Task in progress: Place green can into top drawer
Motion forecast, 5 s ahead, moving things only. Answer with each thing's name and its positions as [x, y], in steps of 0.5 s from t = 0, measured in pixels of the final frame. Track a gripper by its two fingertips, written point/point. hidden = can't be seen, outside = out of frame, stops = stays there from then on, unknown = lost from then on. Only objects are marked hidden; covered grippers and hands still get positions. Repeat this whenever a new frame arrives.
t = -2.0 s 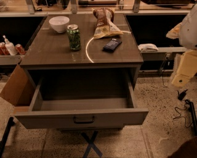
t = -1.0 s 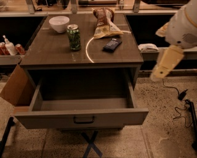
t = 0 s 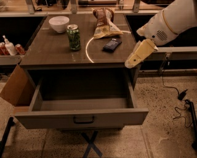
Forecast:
robot gripper with yellow fingers: [127, 66]/[137, 32] [111, 64]/[122, 33] [95, 62]/[107, 35] [90, 59]/[103, 33] [84, 51]/[97, 30] [76, 48]/[88, 30] [70, 47]/[82, 32] [67, 46]/[78, 31] [64, 44]/[74, 31] [63, 40]/[71, 30] [64, 37]/[70, 31]

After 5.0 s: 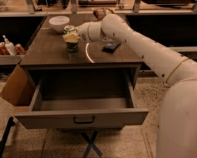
green can: [71, 39] [71, 39] [72, 38] [70, 43] [70, 51] [71, 55] [73, 64] [77, 74] [81, 82] [84, 86] [89, 89]
robot gripper with yellow fingers: [64, 37]/[70, 31] [63, 38]/[69, 31] [64, 38]/[70, 29] [62, 45]/[68, 34] [63, 53]/[68, 40] [64, 58]/[68, 45] [66, 67]/[70, 54] [70, 77]/[74, 63] [74, 85]/[77, 72] [77, 89]/[80, 76] [81, 91]/[84, 79]

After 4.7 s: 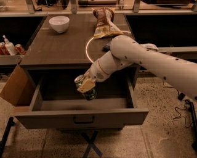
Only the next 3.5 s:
green can: [86, 88] [90, 89] [93, 91] [95, 91] [97, 92] [90, 94] [83, 97] [79, 98]
robot gripper with yellow fingers: [78, 90]/[82, 77] [83, 92]/[86, 80] [86, 93]/[89, 81] [88, 93]/[91, 82] [90, 94]/[93, 83] [88, 97]/[94, 83] [86, 99]/[95, 83] [85, 101]/[95, 83]

